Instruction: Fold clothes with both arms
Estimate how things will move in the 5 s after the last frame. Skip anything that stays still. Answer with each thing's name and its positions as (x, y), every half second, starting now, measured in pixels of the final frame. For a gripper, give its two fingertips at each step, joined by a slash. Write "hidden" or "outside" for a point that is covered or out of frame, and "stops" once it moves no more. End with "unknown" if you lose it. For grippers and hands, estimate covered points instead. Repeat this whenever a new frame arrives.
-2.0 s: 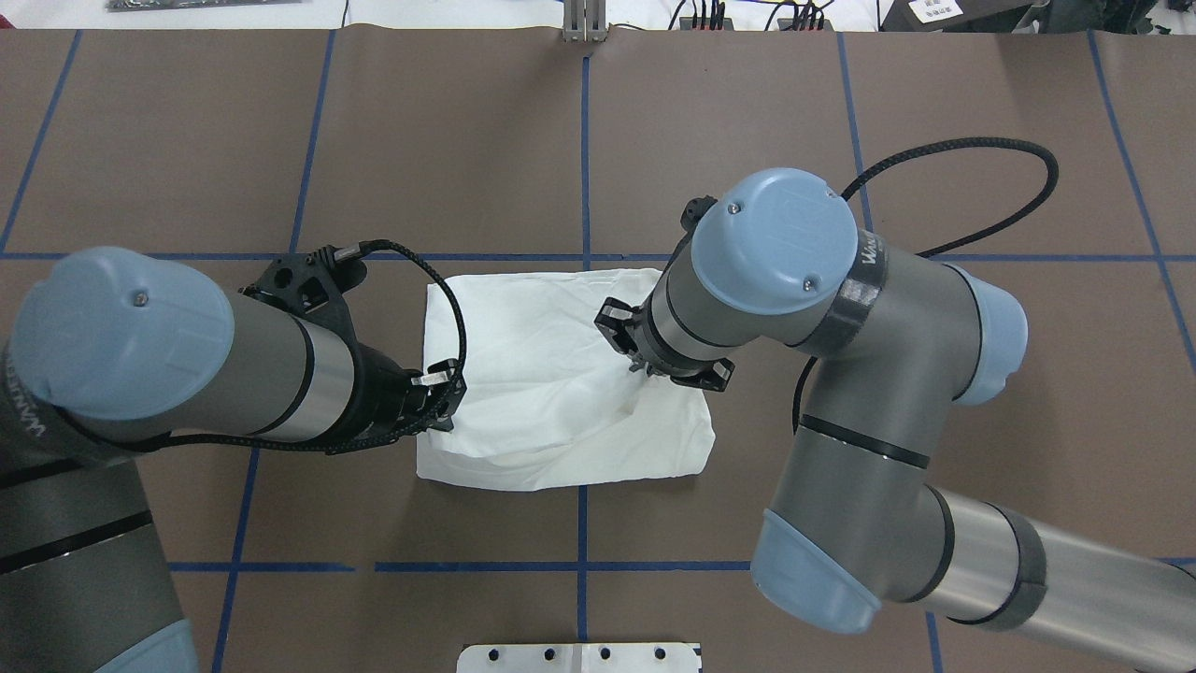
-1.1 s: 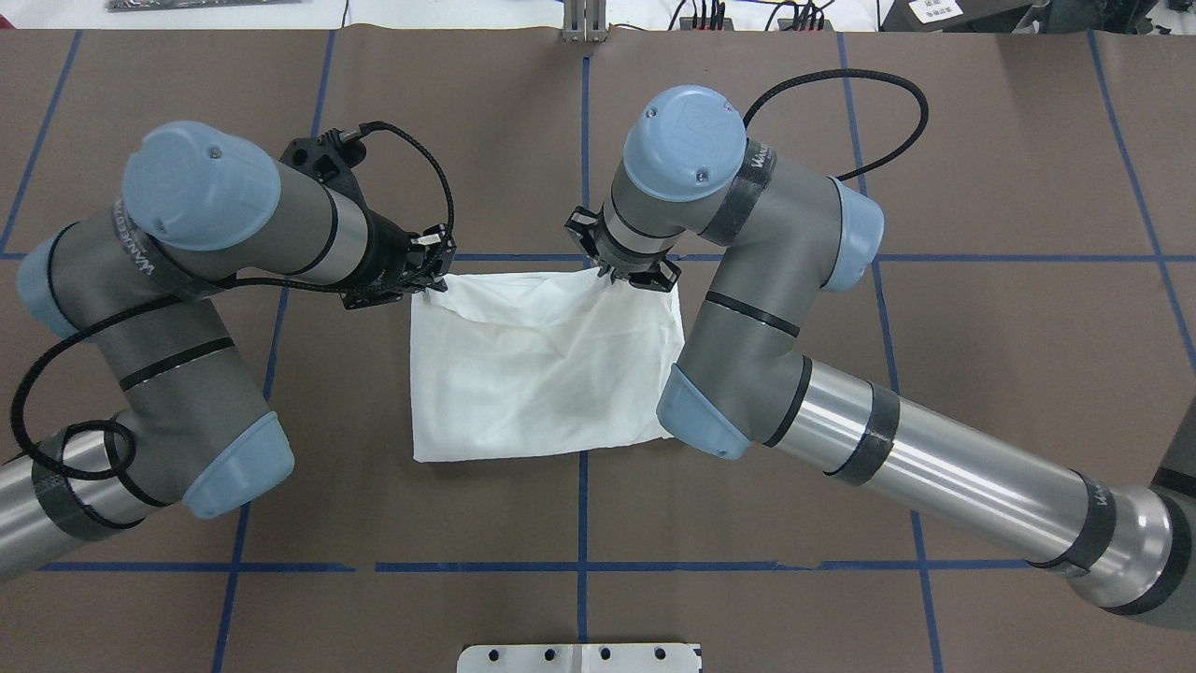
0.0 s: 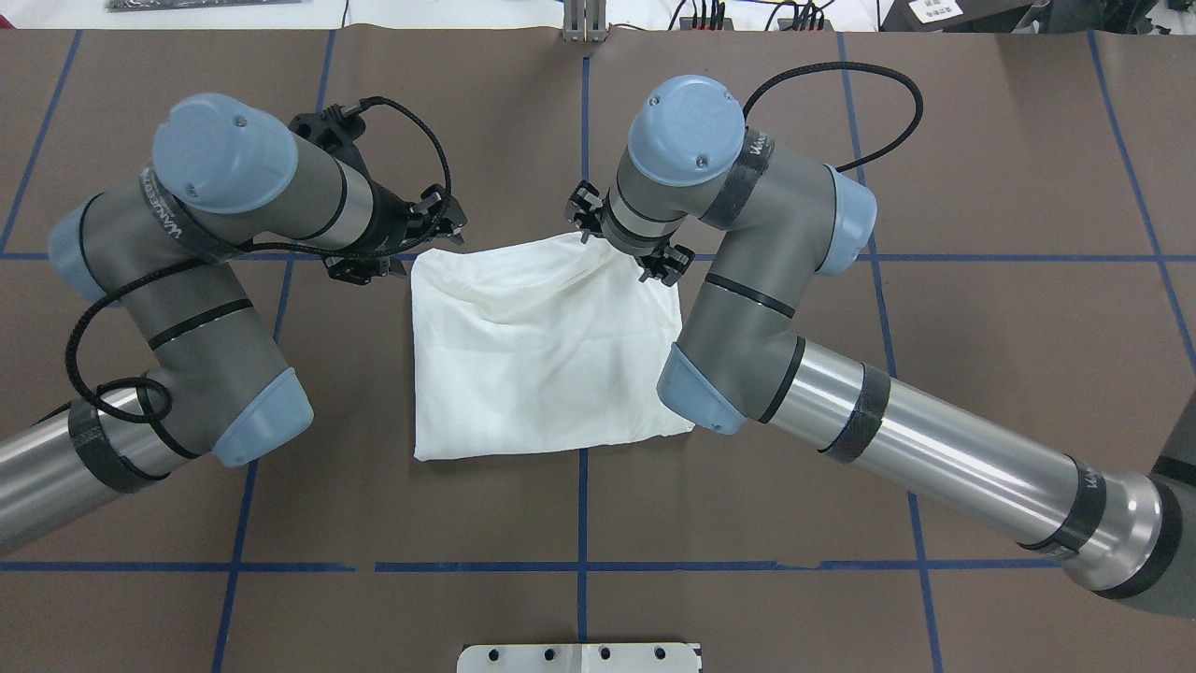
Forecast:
robot's left gripper: (387, 257)/(449, 220) (345, 225)/(412, 194) (312, 207)/(381, 180) (303, 203)/(372, 176) (266, 179)/(337, 162) (64, 111)/(141, 121) outside outside outside outside outside
robot's right gripper: (586, 236)/(646, 275) (565, 291)/(632, 310) (544, 306)/(611, 305) (529, 241)/(593, 238) (566, 169)/(632, 164) (808, 129)/(874, 109) (1079, 193)/(1144, 166) outside outside outside outside

